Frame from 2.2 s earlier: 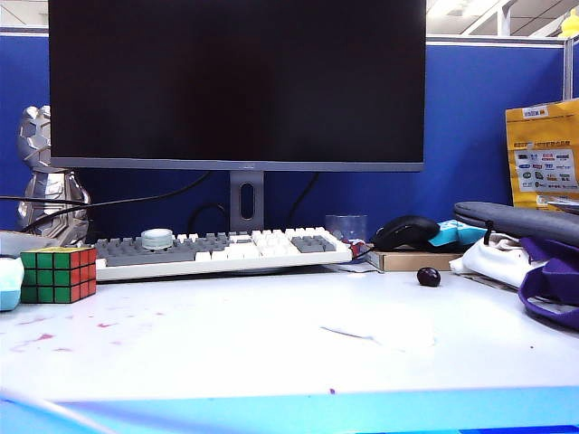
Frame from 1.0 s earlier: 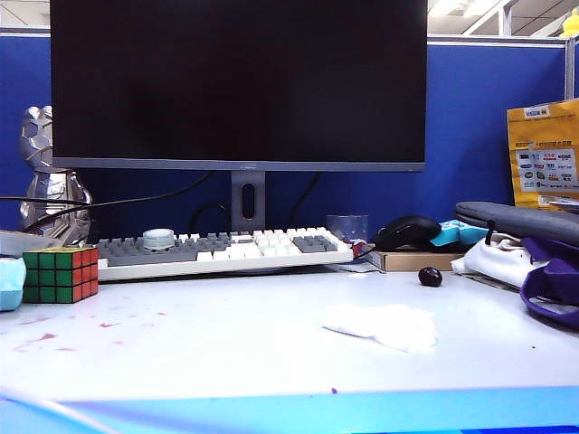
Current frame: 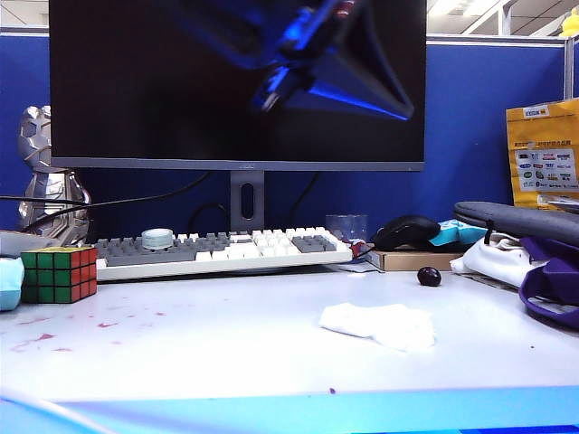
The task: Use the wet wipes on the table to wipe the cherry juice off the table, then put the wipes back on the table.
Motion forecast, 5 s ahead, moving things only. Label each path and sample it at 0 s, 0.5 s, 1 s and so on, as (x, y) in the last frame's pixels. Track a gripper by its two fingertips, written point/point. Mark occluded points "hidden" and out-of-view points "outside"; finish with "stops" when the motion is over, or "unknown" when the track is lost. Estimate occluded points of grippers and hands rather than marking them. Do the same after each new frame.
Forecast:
robot's left gripper: (404, 115)/(408, 113) (347, 166)/(415, 147) (350, 260)/(411, 262) (396, 220)/(459, 216) (361, 255)/(422, 259) (370, 314)/(419, 323) (392, 325)/(398, 326) (364, 344)/(367, 345) (393, 225)/(423, 225) (381, 310)/(427, 316) (378, 338)/(417, 346)

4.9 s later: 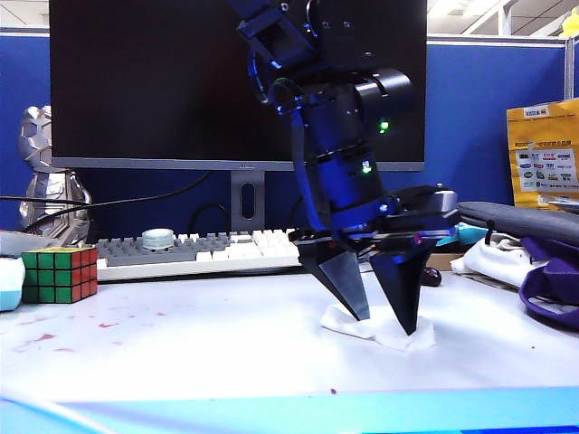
white wet wipe: (380, 326) (377, 328) (322, 320) (214, 292) (177, 262) (153, 142) (77, 94) (63, 226) (46, 312) (42, 326) hidden
robot's left gripper: (377, 336)/(423, 345) (383, 344)/(387, 345) (315, 342)/(319, 343) (203, 293)/(206, 294) (184, 257)/(187, 257) (150, 122)/(153, 121) (66, 68)/(70, 67) (58, 205)/(62, 205) (35, 314)/(39, 315) outside outside

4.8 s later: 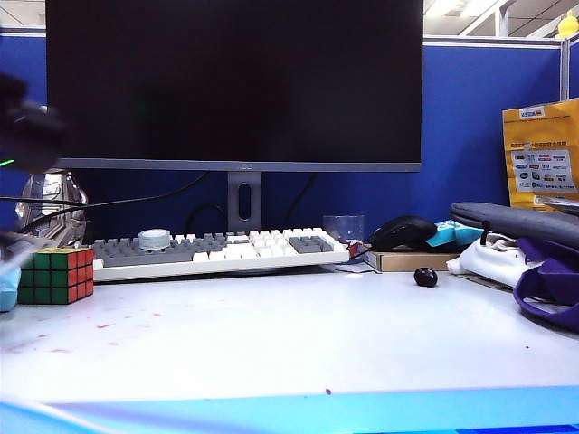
white wet wipe: hidden hidden (14, 342) (16, 327) (67, 331) (124, 311) (151, 304) (110, 313) (121, 309) (96, 302) (97, 293)
robot's left gripper: outside outside (56, 353)/(60, 352) outside (65, 366)/(70, 364) (113, 315)/(117, 314) (161, 318)/(165, 316) (60, 327)/(63, 329) (166, 329)/(169, 327) (69, 315)/(73, 316) (147, 302)/(150, 302)

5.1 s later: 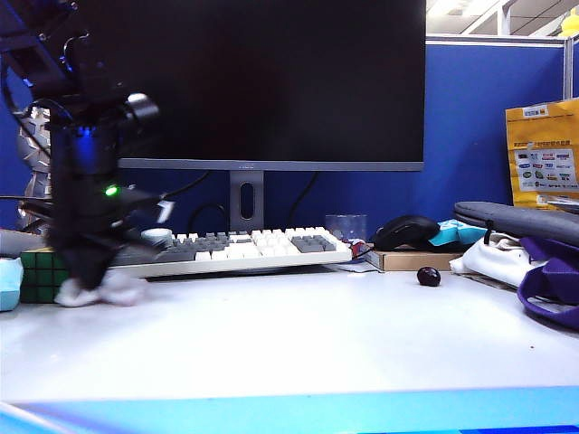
white wet wipe: (102, 290) (170, 279) (270, 258) (251, 289) (189, 292) (212, 294) (149, 290) (157, 291) (208, 299) (206, 300) (281, 306)
Rubik's cube: (57, 275) (74, 274) (112, 276) (120, 276) (117, 278) (134, 278) (90, 274) stops
robot's left gripper: (104, 298)/(107, 300) (179, 301)/(182, 301) (287, 256)/(289, 254) (248, 309)/(251, 309) (179, 308)/(182, 309) (242, 312)/(246, 311) (133, 308)/(136, 308) (172, 304)/(175, 304) (204, 315)/(207, 315) (175, 302)/(178, 302) (315, 327)/(318, 326)

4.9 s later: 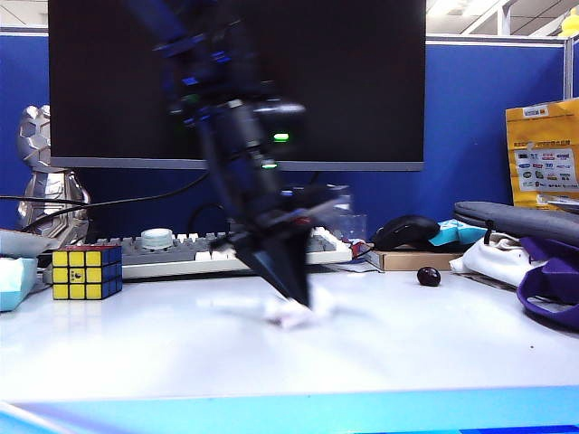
white wet wipe: (298, 309) (218, 294) (254, 285) (274, 293) (226, 301) (237, 300) (223, 308) (155, 312) (127, 302) stops
robot's left gripper: (310, 314)/(313, 313) (220, 317)/(223, 317) (261, 281)/(265, 279) (321, 314)/(325, 313) (200, 323)/(203, 323) (266, 306)/(270, 306) (247, 334)/(251, 334) (151, 333)/(154, 333) (142, 267)/(151, 267) (148, 152)/(167, 147) outside

